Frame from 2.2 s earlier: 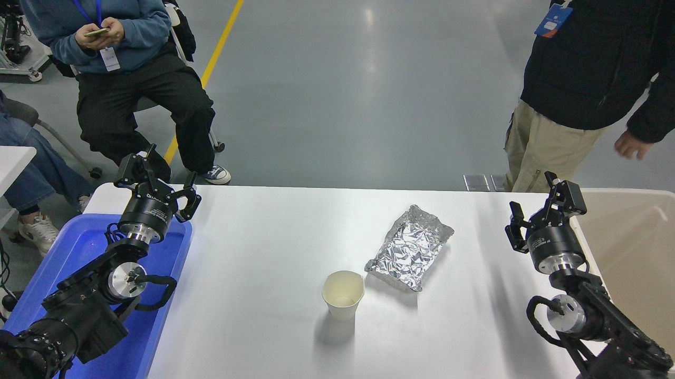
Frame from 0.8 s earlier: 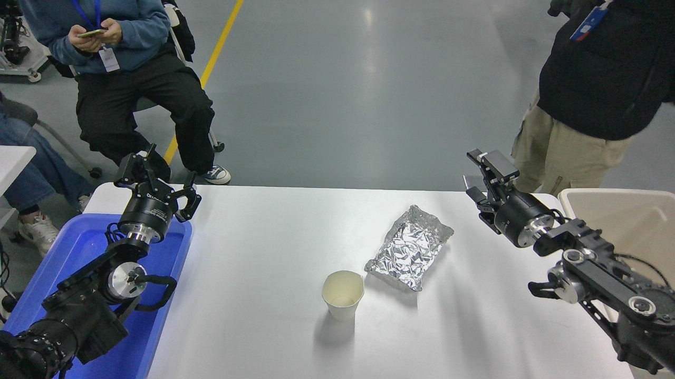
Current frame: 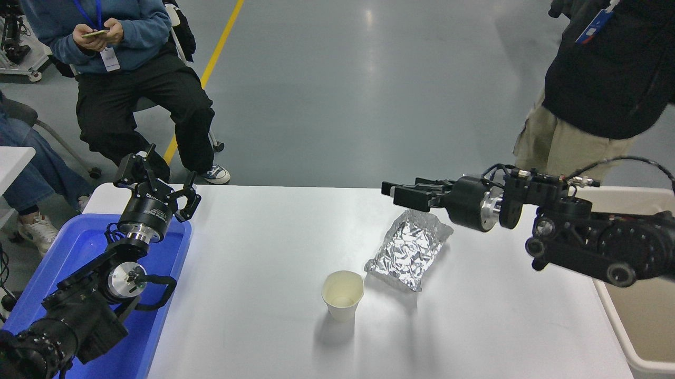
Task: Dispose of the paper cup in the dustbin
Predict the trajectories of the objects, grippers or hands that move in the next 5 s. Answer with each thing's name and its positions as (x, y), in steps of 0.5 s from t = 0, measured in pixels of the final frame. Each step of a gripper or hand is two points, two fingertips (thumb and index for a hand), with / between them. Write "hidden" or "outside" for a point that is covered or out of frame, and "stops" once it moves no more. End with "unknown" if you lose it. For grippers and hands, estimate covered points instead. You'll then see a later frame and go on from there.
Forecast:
white paper cup: (344, 294) (344, 294) (344, 294) (344, 294) (342, 293) (337, 292) (335, 289) (336, 260) (351, 219) (395, 183) (472, 150)
robot's right gripper: (379, 188)/(409, 184) (341, 265)/(368, 238) (333, 296)/(357, 265) (330, 291)/(353, 263) (336, 281)/(345, 270) (342, 279)/(342, 279) (343, 285)/(343, 285) (338, 248)/(338, 248) (360, 200)/(360, 200) (401, 170)/(401, 170) (499, 132)/(499, 132)

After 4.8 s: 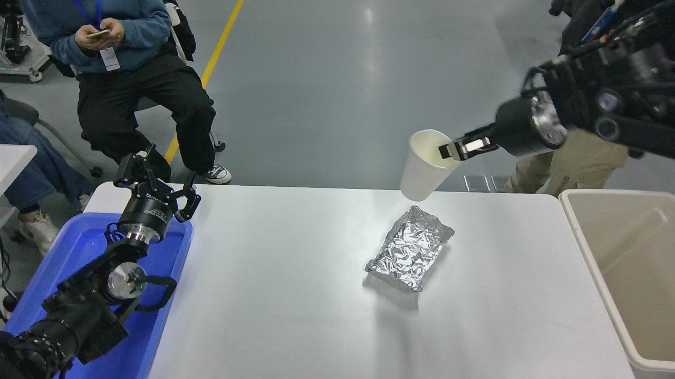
white paper cup: (427, 164) (524, 133) (608, 146) (652, 175) (668, 230) (671, 251) (669, 259) hidden hidden hidden hidden
standing person's hand: outside outside outside outside outside outside outside outside (661, 172)/(665, 180) (658, 169)/(657, 179) (638, 216)/(639, 228)
robot's right gripper: (451, 146)/(451, 146) (548, 130)/(548, 130) (630, 151)/(630, 151) outside outside outside outside outside outside (673, 189)/(632, 219) (608, 157)/(560, 181)

